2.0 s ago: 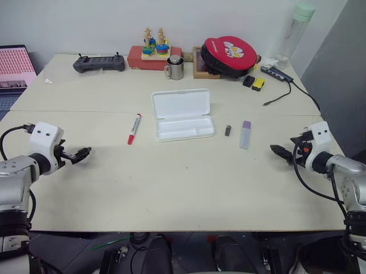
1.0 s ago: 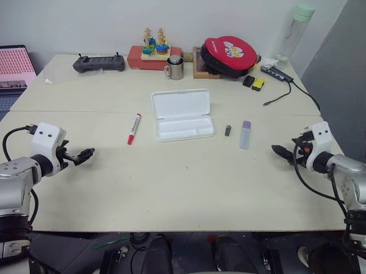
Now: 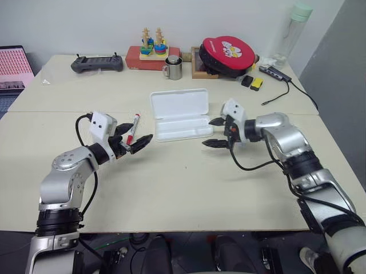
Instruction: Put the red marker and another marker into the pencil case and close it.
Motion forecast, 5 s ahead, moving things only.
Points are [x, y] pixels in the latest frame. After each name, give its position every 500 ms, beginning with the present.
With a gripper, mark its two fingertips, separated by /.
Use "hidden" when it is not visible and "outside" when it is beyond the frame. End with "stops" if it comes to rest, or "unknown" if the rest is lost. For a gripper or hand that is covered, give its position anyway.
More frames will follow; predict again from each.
white pencil case: [182, 115] [186, 114] [191, 112] [188, 116] [178, 139] stops
red marker: [134, 129] hidden hidden [134, 129] [134, 129] [134, 129] [134, 129] [134, 128] [147, 122] [170, 113] [181, 131]
left gripper: [153, 135]/[134, 124] [163, 127]/[145, 116] [172, 120]/[154, 109] [160, 124]/[141, 115] [144, 140]/[125, 130] [126, 133]/[104, 128] [136, 135]/[115, 131] [137, 134]/[125, 132] [146, 130]/[139, 127] [164, 122]/[159, 117] [173, 138]/[170, 130]
right gripper: [202, 143]/[208, 123] [202, 141]/[206, 129] [201, 139]/[204, 135] [199, 140]/[200, 136] [193, 165]/[193, 160] [185, 157]/[186, 141] [180, 132]/[189, 111] [180, 123]/[193, 102] [191, 122]/[204, 101] [207, 121]/[220, 100] [218, 123]/[232, 103]

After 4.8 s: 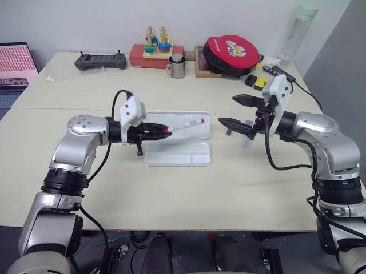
red marker: [182, 126] [180, 139] [179, 147] stops
purple-capped marker: [245, 135] [245, 135] [245, 135] [245, 135] [247, 134] [252, 130] [208, 125] [169, 142] [165, 157] stops
left gripper: [172, 134]/[169, 127] [173, 144]/[171, 134] [187, 146]/[183, 129] [210, 136]/[202, 112] [217, 132]/[205, 109] [216, 130]/[204, 108] [179, 147]/[166, 127] [144, 166]/[130, 148] [138, 171]/[122, 153] [146, 164]/[130, 146] [192, 143]/[176, 123]
right gripper: [218, 119]/[232, 98] [218, 129]/[232, 110] [225, 134]/[240, 118] [239, 134]/[254, 127] [242, 140]/[255, 138] [248, 137]/[257, 135] [211, 135]/[219, 129] [176, 150]/[180, 140] [171, 162]/[173, 150] [166, 155]/[170, 130] [208, 134]/[225, 123]

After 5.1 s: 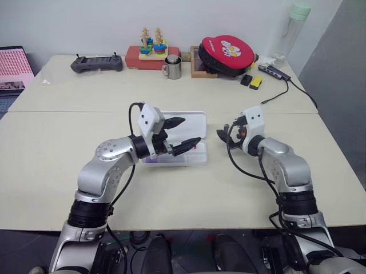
white pencil case: [178, 139] [178, 139] [178, 139] [178, 139] [178, 139] [178, 139] [178, 139] [178, 139] [175, 140] [175, 149] [175, 153]
small dark gray eraser: [228, 131] [228, 131] [228, 131] [216, 140] [205, 148] [196, 157] [198, 158] [198, 158] [198, 158] hidden hidden
left gripper: [201, 138]/[185, 119] [206, 132]/[190, 115] [206, 132]/[190, 115] [177, 157]/[166, 137] [170, 161]/[159, 140] [169, 159]/[157, 138] [165, 154]/[152, 134] [145, 120]/[127, 108] [136, 115]/[117, 105] [141, 132]/[124, 119] [146, 139]/[129, 126]
right gripper: [217, 130]/[236, 121] [217, 134]/[233, 131] [225, 131]/[231, 131] [213, 141]/[218, 138] [203, 150]/[208, 146] [193, 159]/[198, 154] [186, 148]/[195, 132] [190, 99]/[197, 92] [193, 106]/[197, 102] [189, 136]/[192, 132] [187, 148]/[189, 144]

